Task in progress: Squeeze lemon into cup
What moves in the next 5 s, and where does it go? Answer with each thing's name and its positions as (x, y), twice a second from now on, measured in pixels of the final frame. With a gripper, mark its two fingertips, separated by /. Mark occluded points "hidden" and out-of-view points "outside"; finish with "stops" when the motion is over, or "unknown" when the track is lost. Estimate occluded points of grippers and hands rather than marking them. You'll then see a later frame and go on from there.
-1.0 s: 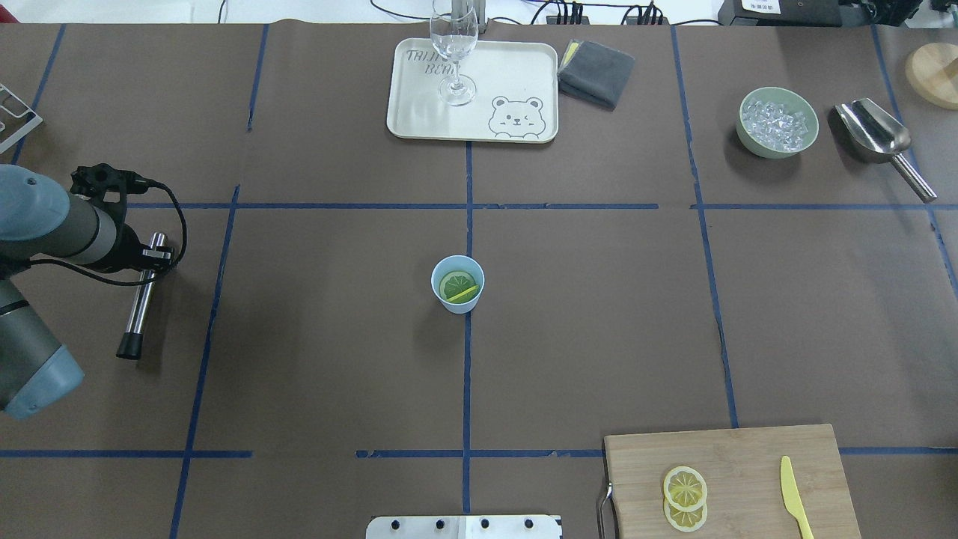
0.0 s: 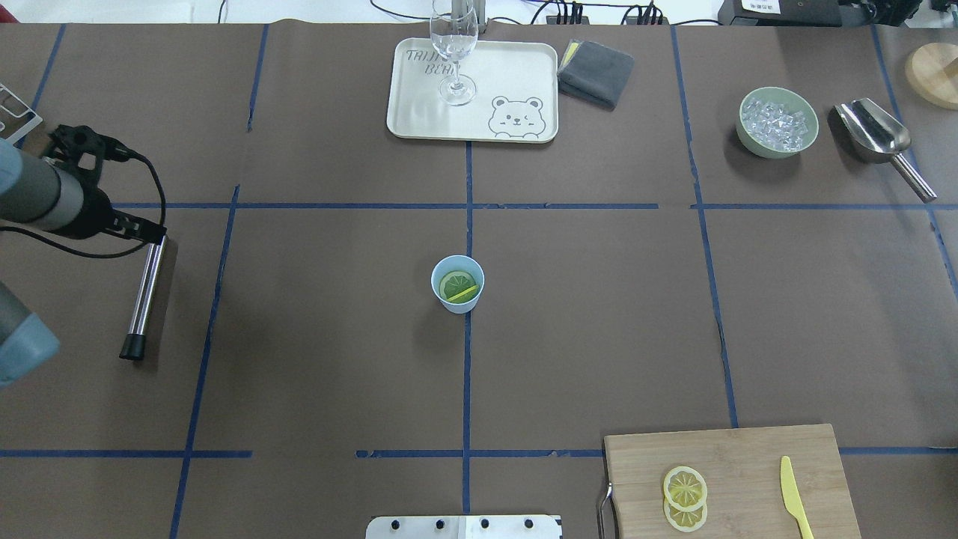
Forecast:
robot's left gripper: (90, 213)/(146, 230) outside outside outside outside outside outside outside stops

